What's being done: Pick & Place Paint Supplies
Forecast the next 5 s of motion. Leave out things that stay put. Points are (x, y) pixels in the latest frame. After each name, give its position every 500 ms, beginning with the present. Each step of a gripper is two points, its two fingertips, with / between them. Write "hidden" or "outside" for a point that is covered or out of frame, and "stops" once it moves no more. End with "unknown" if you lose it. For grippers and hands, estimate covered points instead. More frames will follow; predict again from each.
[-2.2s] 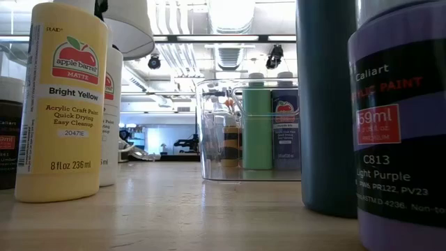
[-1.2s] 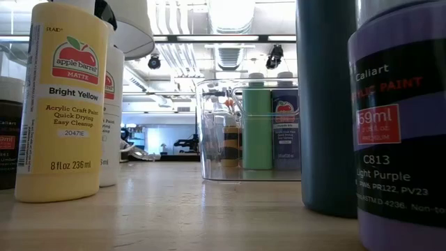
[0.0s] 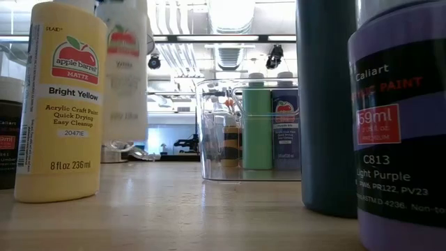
white paint bottle: (123, 66) (166, 23) (204, 23) (220, 61) (226, 102) (228, 120) (229, 125) stops
black robot gripper: outside outside outside (213, 39)/(223, 39) (218, 61)/(227, 61) (222, 79)/(230, 80) (223, 86)/(231, 86) (220, 78)/(229, 77) outside outside outside

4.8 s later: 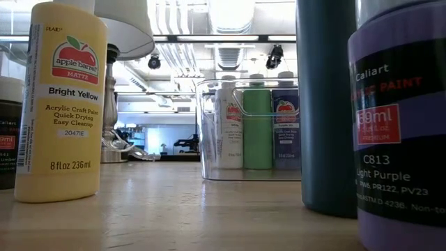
black robot gripper: outside outside outside outside outside (46, 107)/(70, 107) (48, 114)/(70, 114) (51, 116)/(67, 116) (52, 116)/(66, 116) (52, 112)/(66, 112) (52, 108)/(66, 108)

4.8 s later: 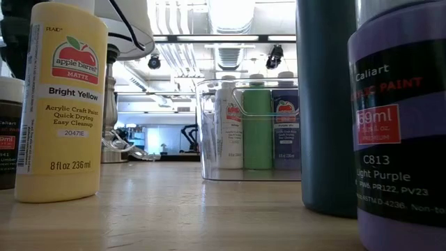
small red-brown paint bottle: hidden hidden hidden (210, 27) (239, 75) (232, 119) (223, 132) (225, 141) stops
black robot gripper: (52, 108)/(66, 108) outside outside outside (223, 56)/(235, 56) (222, 99)/(231, 98) (215, 112)/(224, 113) (218, 119)/(226, 121) (215, 118)/(224, 121) (208, 89)/(216, 92) (201, 60)/(207, 62)

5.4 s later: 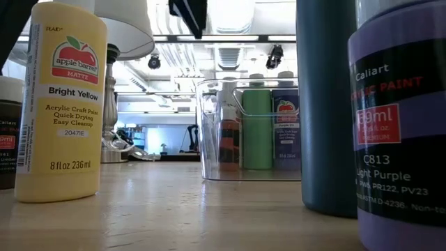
black robot gripper: (195, 36)/(201, 38) outside outside outside (52, 28)/(77, 28) (52, 70)/(77, 70) (49, 93)/(74, 93) (49, 107)/(69, 107) (50, 112)/(65, 112) (56, 102)/(69, 102) (85, 56)/(96, 55)

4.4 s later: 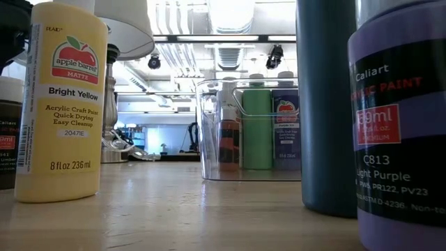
small orange paint bottle: hidden hidden (136, 39) (203, 16) (243, 25) (244, 80) (247, 118) (246, 133) (247, 140) stops
black robot gripper: (50, 112)/(64, 112) (79, 65)/(91, 64) (113, 16)/(123, 14) outside outside (228, 59)/(240, 55) (235, 96)/(245, 94) (237, 110)/(247, 110) (235, 106)/(244, 107) (229, 93)/(238, 94) outside

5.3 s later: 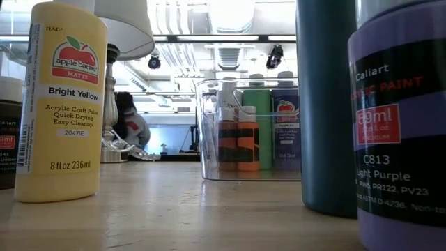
dark teal paint bottle: (334, 99) (334, 99) (334, 99) (334, 99) (334, 99) (334, 99) (334, 99) (335, 97) (315, 47) (285, 51) (254, 70)
black robot gripper: outside outside outside (262, 21)/(277, 20) (287, 12)/(307, 8) (308, 1)/(331, 0) outside outside outside outside (244, 24)/(261, 21)

